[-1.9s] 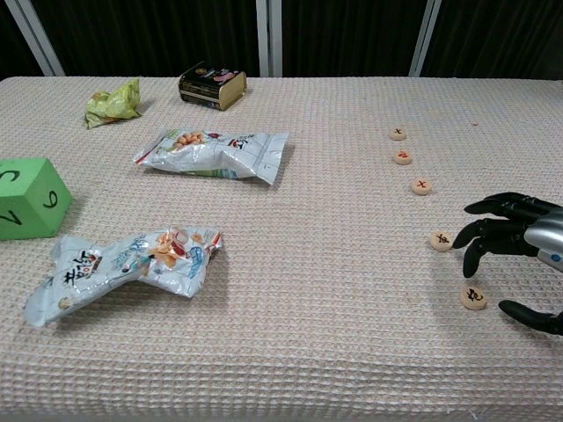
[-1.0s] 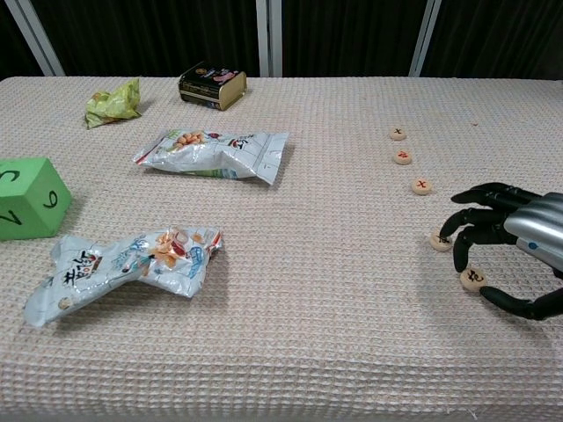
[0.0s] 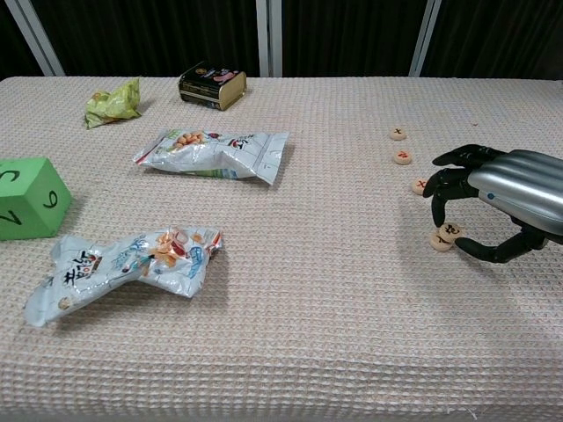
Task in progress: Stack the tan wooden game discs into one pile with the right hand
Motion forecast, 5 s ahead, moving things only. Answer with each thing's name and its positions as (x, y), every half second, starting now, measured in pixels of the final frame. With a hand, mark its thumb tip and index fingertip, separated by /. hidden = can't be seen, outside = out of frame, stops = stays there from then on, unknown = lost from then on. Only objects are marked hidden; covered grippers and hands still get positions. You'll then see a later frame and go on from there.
tan wooden disc with red cross mark: (421, 186) (421, 186) (421, 186) (421, 186) (421, 186) (426, 187) (447, 189) (457, 206) (450, 229) stops
right robot hand: (457, 242)/(439, 225) (453, 245)/(435, 228) (452, 244)/(430, 225) (493, 198)/(465, 174) (456, 186)/(435, 162) (430, 193)/(415, 176) (454, 197)/(438, 179) (465, 215)/(448, 197) (460, 238)/(441, 220) (457, 237)/(439, 220) (458, 238)/(437, 221)

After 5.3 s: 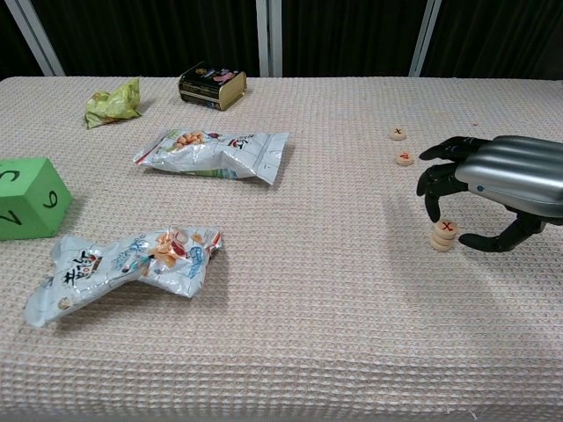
tan wooden disc with red character: (405, 158) (405, 158) (405, 158) (405, 158) (405, 158) (409, 155) (432, 177) (451, 220) stops
right robot hand: (460, 238)/(435, 221) (463, 225)/(437, 202) (446, 186)/(423, 164) (415, 165)/(397, 148) (407, 165)/(394, 149) (413, 161)/(403, 147) (439, 185)/(423, 168) (461, 229)/(441, 211) (461, 232)/(442, 214) (461, 231)/(439, 215) (469, 199)/(445, 181)

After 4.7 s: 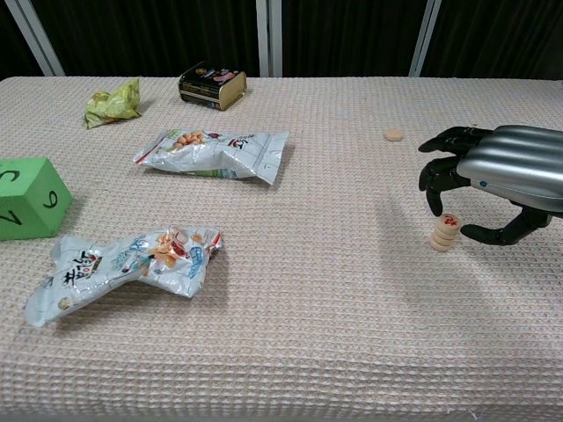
tan wooden disc with black cross mark: (394, 134) (394, 134) (394, 134) (394, 134) (396, 136) (408, 142) (419, 149) (419, 149) (418, 148) stops
right robot hand: (461, 230)/(438, 215) (474, 178)/(449, 159) (429, 142)/(406, 120) (397, 139)/(377, 118) (391, 145)/(372, 123) (409, 150)/(388, 127) (430, 152)/(406, 128) (426, 153)/(402, 127) (420, 156)/(397, 131) (420, 156)/(397, 132) (424, 146)/(402, 122)

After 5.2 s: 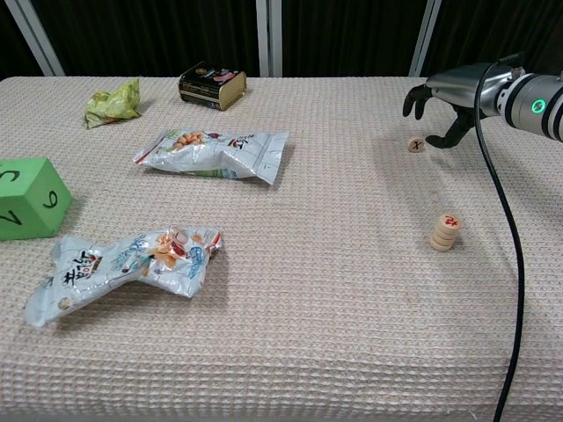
tan wooden disc with black cross mark: (416, 144) (413, 142) (408, 142) (408, 142) (408, 142) (409, 134) (425, 154) (451, 194) (454, 210) (454, 213) (451, 216)
right robot hand: (427, 139)/(406, 115) (416, 142)/(396, 115) (420, 143)/(399, 120) (416, 149)/(405, 133) (409, 149)/(399, 135) (409, 141)/(402, 128) (427, 163)/(416, 148) (456, 205)/(438, 189) (460, 221)/(441, 205) (461, 225)/(440, 210) (465, 213)/(431, 191)

